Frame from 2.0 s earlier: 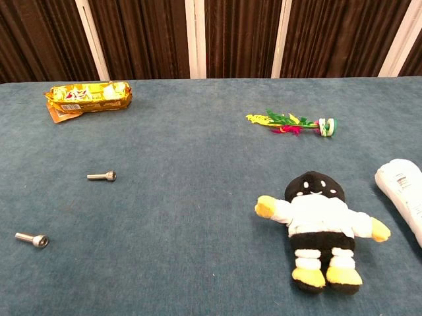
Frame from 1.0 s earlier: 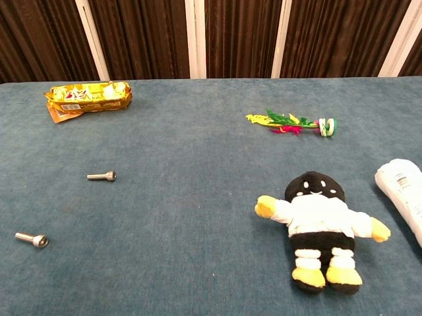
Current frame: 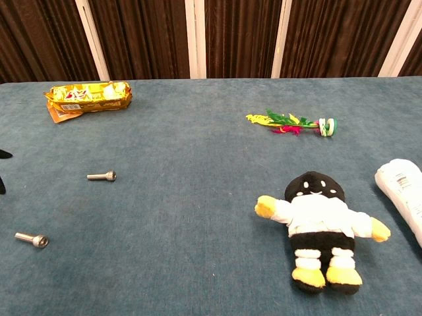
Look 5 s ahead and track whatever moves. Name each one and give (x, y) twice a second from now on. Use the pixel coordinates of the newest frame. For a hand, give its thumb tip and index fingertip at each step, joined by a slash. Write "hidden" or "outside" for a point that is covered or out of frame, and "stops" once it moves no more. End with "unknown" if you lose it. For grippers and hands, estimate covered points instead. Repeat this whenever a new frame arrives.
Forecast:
large silver bolt: (33, 240) (33, 240) (33, 240) (32, 240) (30, 243) (28, 245) (28, 245) (22, 243) (21, 228) stops
left robot hand: (0, 221)/(3, 192) (1, 237)/(22, 209) (6, 245)/(29, 219) (12, 249)/(34, 225) (12, 253)/(28, 235) (7, 252)/(21, 236) (17, 248)/(28, 238) (11, 244)/(18, 234) (9, 223)/(15, 215) (7, 214)/(17, 200) (10, 189)/(36, 155)

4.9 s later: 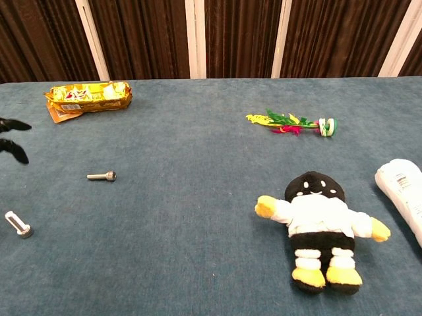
left robot hand: (0, 196)/(26, 163) (48, 159)/(75, 126) (65, 169)/(84, 145) (78, 178)/(92, 159) (81, 184)/(93, 166) (87, 186)/(95, 173) (87, 186)/(94, 175) (89, 186)/(95, 176) (90, 185)/(94, 177) (90, 180)/(94, 173) (90, 171)/(95, 165)

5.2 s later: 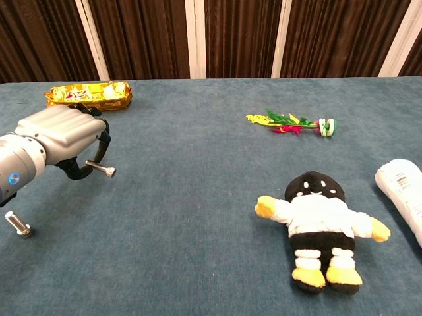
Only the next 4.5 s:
small silver bolt: (102, 169) (89, 151) (92, 145) hidden hidden hidden hidden (98, 164) stops
left robot hand: (91, 168)/(96, 162) (80, 147)/(86, 142) (85, 141)/(91, 136) (91, 150)/(96, 144) (92, 157)/(98, 152) (91, 160)/(97, 154) (89, 155)/(103, 146) (89, 128)/(117, 112) outside outside

